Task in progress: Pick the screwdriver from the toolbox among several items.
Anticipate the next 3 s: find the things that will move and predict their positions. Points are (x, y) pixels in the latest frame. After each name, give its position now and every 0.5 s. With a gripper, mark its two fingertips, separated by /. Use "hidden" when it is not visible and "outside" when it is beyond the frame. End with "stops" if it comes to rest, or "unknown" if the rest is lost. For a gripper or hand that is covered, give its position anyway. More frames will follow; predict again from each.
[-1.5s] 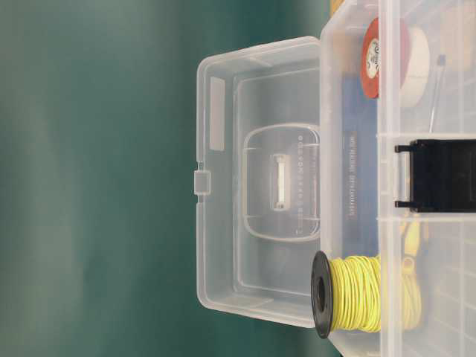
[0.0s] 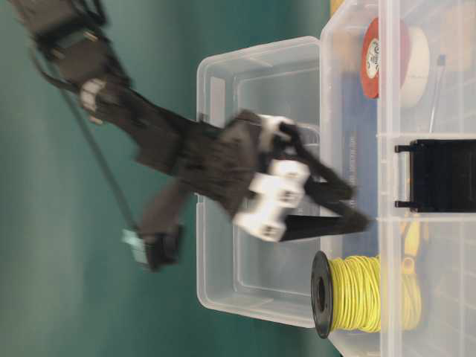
yellow and black screwdriver: (422, 182) (424, 183) (348, 169) (298, 168) (360, 197) hidden hidden
black robot gripper: (370, 222)/(353, 193) (419, 222)/(408, 194) (353, 200)/(353, 182) (309, 196)/(310, 176) (380, 225)/(376, 199) outside (271, 177)/(274, 173)

